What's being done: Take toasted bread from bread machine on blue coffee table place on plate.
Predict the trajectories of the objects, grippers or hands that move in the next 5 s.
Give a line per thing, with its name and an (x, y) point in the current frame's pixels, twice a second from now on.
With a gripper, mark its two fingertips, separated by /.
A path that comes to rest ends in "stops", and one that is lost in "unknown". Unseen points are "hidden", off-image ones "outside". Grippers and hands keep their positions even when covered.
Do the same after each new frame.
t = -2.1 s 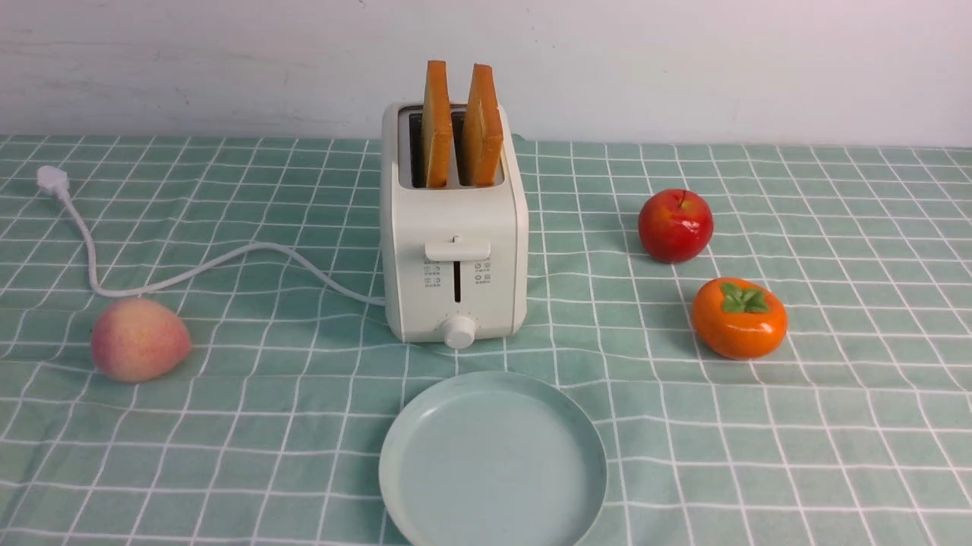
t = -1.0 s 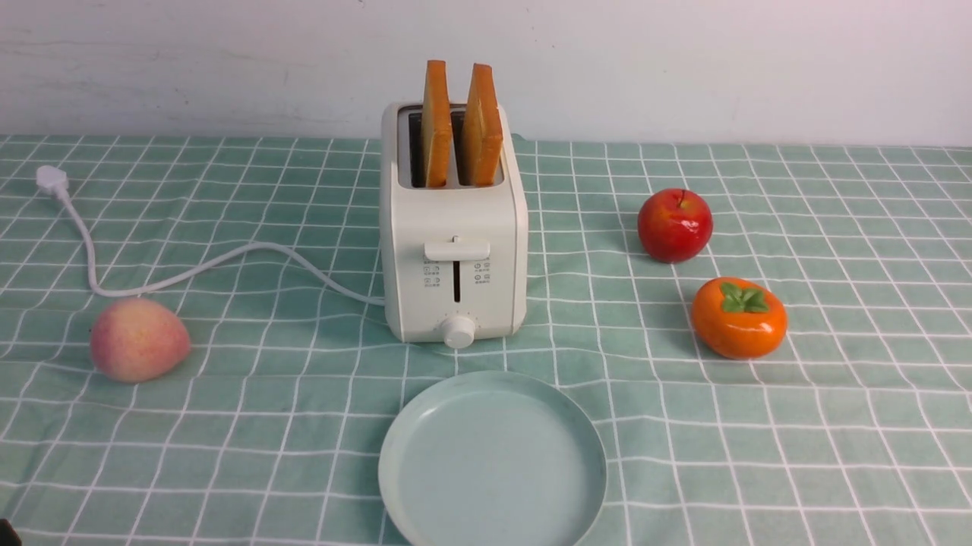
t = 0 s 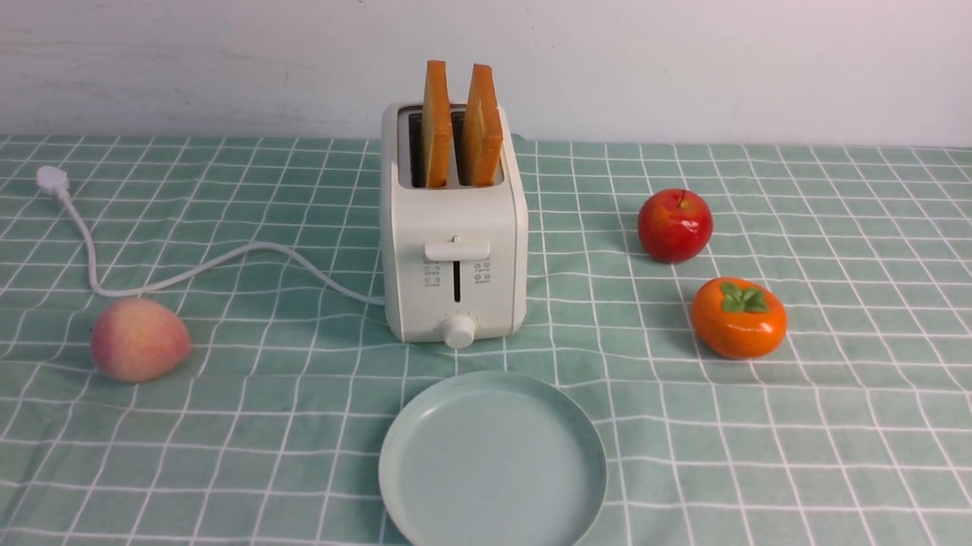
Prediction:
toasted bread slice: (483, 132) (483, 132) (483, 132) (480, 134) (477, 136) (480, 136) (480, 136) (481, 136) (481, 129) (592, 71) (672, 142)
robot's left gripper: outside outside (39, 394)/(81, 381) (61, 402)/(101, 389) (60, 419)/(101, 406) (60, 420)/(101, 407) (60, 420)/(101, 407) (60, 420)/(101, 407) (60, 429)/(102, 416) (60, 434)/(102, 421) (60, 437)/(102, 424)
robot's right gripper: outside outside (671, 199)/(694, 207) (483, 89)/(527, 93) (472, 126)/(503, 128) (484, 123)/(488, 123) (510, 54)/(510, 54) (469, 86)/(505, 83) (463, 147)/(498, 144) outside (796, 49)/(805, 53)

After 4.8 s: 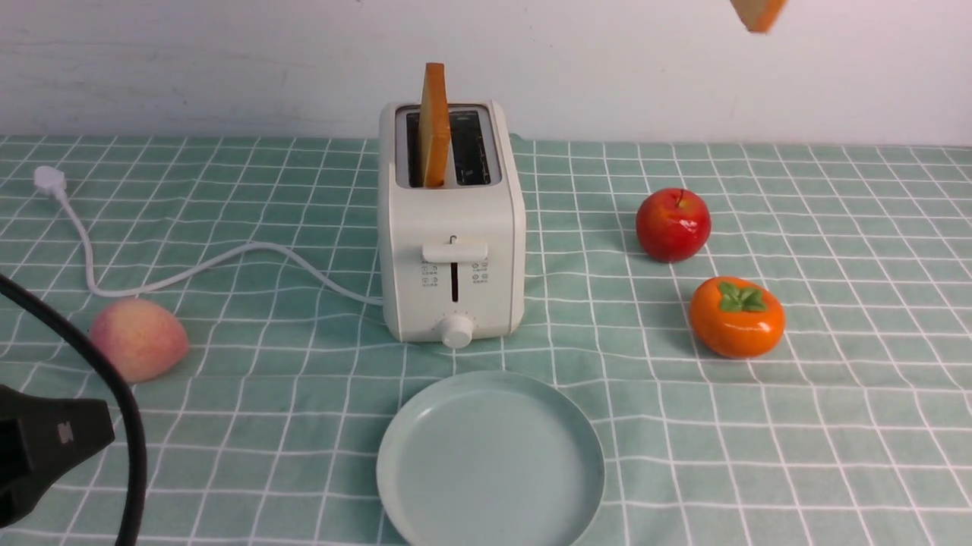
toasted bread slice: (756, 3) (545, 350) (418, 425) (454, 449) stops
toasted bread slice: (437, 132) (437, 132) (437, 132) (437, 132) (437, 132) (437, 132) (436, 132) (430, 100) (521, 286) (522, 446) (491, 463)
robot's left gripper: (60, 436)/(102, 424) (61, 436)/(103, 424) (62, 435)/(103, 422) (93, 451)/(132, 435) (163, 268)/(199, 253) (367, 112)/(429, 104) (414, 128)/(475, 123) (397, 25)/(404, 25) (487, 243)/(494, 244) (486, 420)/(507, 419) (244, 194)/(322, 200)
robot's right gripper: outside (592, 290)/(600, 294) (445, 389)/(456, 388) (528, 305)/(565, 305) (629, 197)/(662, 186) (696, 414)/(728, 383) (746, 443)/(767, 408) (755, 437)/(767, 414) (758, 439)/(767, 412) (758, 440)/(767, 412) (801, 378)/(827, 362)

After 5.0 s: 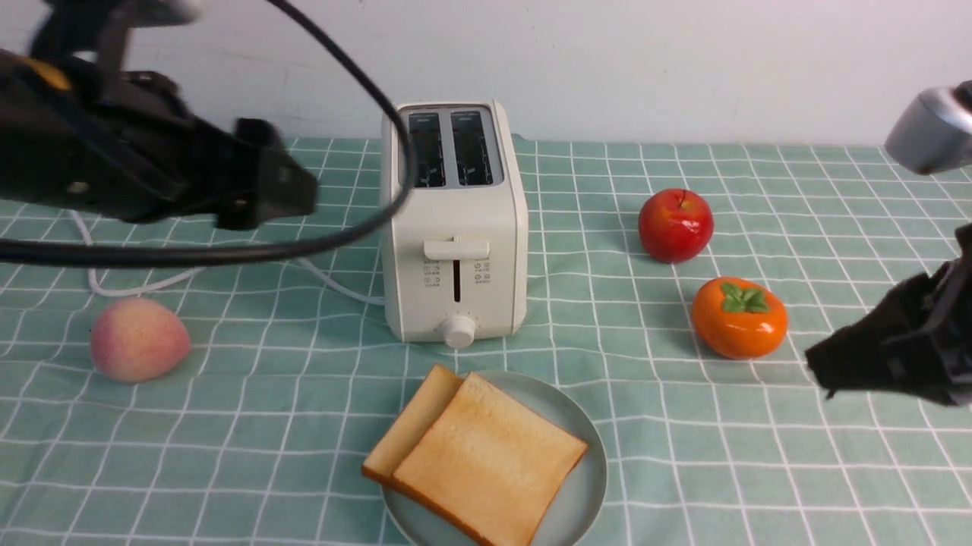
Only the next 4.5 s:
robot's left gripper: (244, 194)/(322, 200) (152, 375)/(152, 375) outside outside outside outside outside stops
robot's right gripper: (801, 378)/(827, 362) (946, 329)/(949, 329) outside outside outside outside outside outside outside outside

